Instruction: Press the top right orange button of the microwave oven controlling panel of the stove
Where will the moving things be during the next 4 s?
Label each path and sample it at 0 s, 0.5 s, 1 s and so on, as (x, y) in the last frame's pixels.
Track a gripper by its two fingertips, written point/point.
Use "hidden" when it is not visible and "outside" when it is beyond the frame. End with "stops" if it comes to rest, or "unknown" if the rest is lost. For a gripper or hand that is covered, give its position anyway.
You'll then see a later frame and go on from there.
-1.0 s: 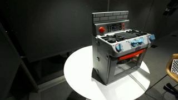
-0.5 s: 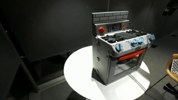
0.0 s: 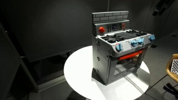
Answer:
black robot gripper: (154, 15)/(160, 14) (140, 19)/(148, 18) (132, 24)/(142, 22) (129, 25)/(138, 22) (126, 25)/(135, 23) (125, 25)/(134, 23) (128, 25)/(137, 23) (140, 23)/(147, 21) (151, 21)/(157, 19)

